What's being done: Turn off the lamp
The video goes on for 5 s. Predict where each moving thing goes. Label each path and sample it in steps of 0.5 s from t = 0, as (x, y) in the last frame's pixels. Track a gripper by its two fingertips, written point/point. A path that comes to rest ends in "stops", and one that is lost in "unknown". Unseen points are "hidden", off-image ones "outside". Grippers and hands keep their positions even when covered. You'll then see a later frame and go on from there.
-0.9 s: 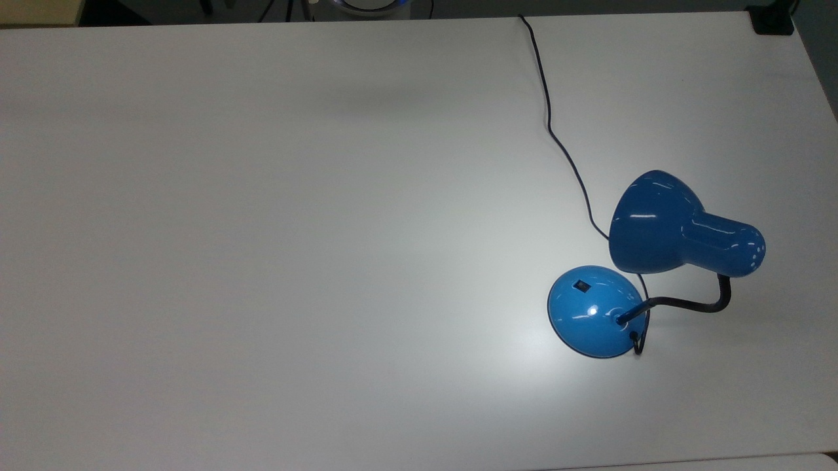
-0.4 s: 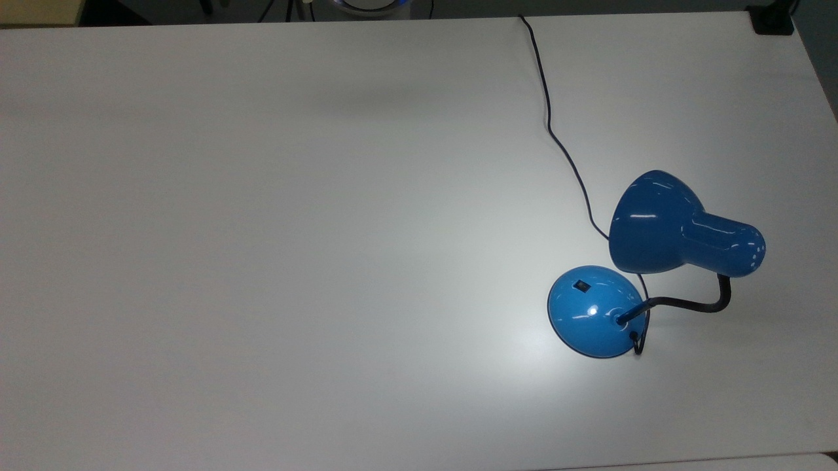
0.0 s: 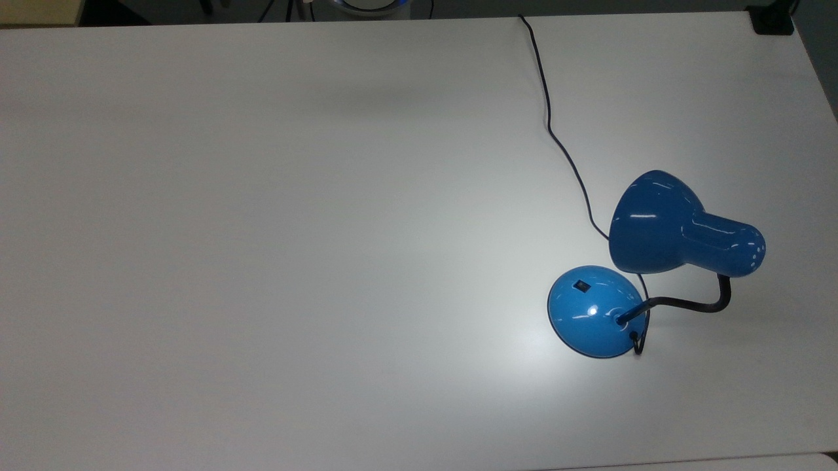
gripper: outside/(300, 12) (264, 19)/(294, 23) (346, 70)/(347, 70) (407, 140)/(408, 139) (475, 197)/(477, 196) (525, 241)/(526, 239) (558, 266)/(560, 265) (566, 273)/(567, 272) (570, 283)/(571, 282) (572, 284)/(574, 282) (579, 285)/(580, 284)

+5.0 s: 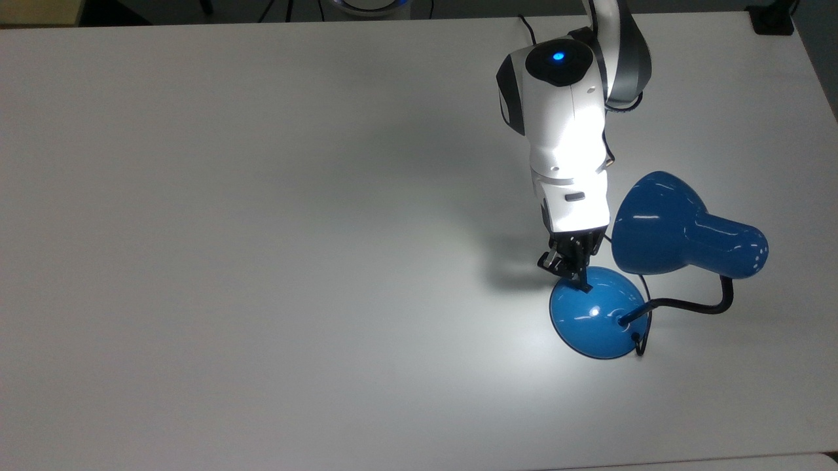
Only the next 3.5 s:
gripper: (578, 285)/(579, 283) (585, 283)/(586, 282) (586, 284)/(587, 283) (586, 287)/(587, 286) (585, 287)/(586, 286) (550, 265)/(552, 263) (442, 167)/(478, 148) (298, 60)/(366, 55)

